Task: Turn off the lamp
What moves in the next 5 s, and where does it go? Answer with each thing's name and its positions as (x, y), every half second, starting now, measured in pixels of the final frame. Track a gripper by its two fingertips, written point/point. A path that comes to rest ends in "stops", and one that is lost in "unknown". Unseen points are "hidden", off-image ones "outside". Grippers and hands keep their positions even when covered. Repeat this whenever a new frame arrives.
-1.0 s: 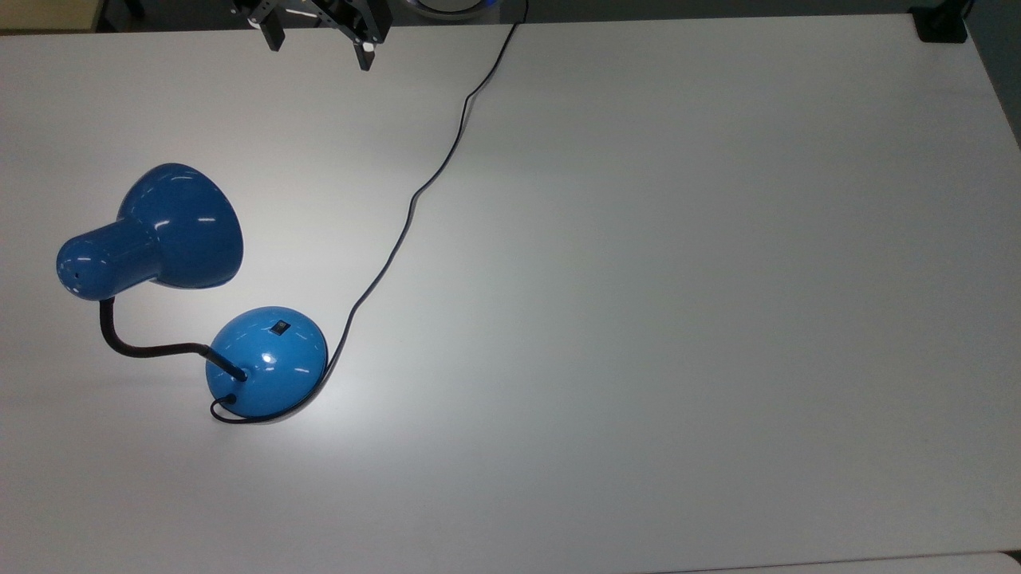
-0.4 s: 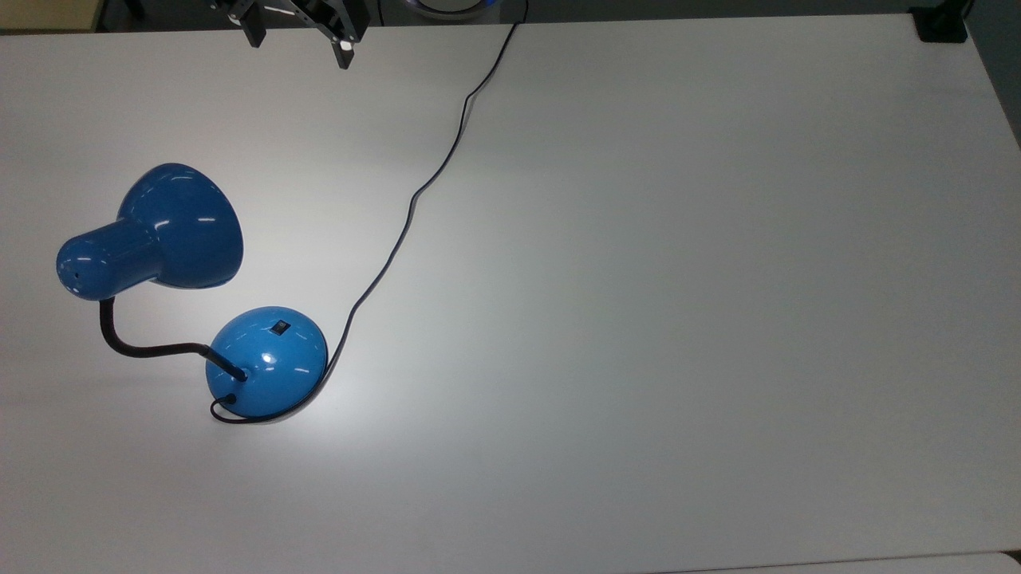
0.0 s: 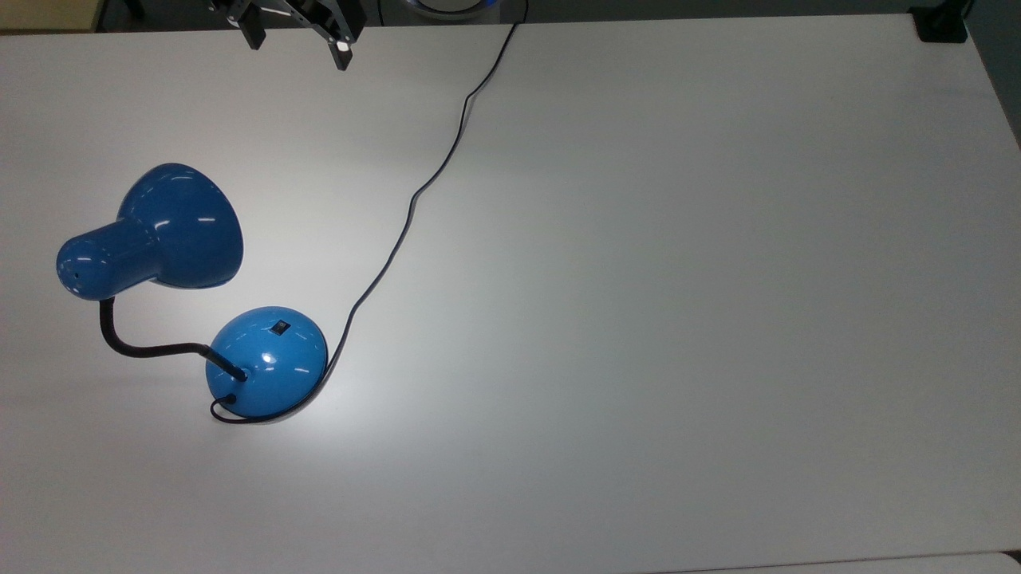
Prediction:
gripper: (262, 48)/(340, 63) (266, 51)/(341, 63) (321, 76)/(345, 79) (346, 133)/(347, 133) (339, 196)/(340, 196) (320, 254)/(321, 254) (300, 290)/(300, 290) (288, 317)/(289, 318) (291, 323)/(292, 323) stops

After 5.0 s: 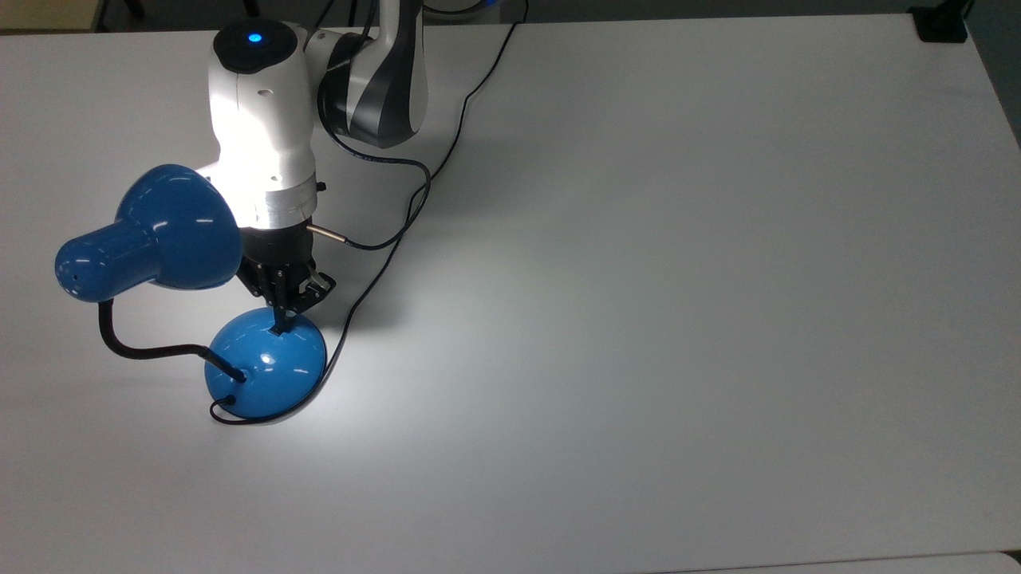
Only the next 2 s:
gripper: (288, 329)/(288, 330) (288, 329)/(289, 329) (289, 307)/(290, 307) (338, 197)/(351, 200) (341, 97)/(416, 110)

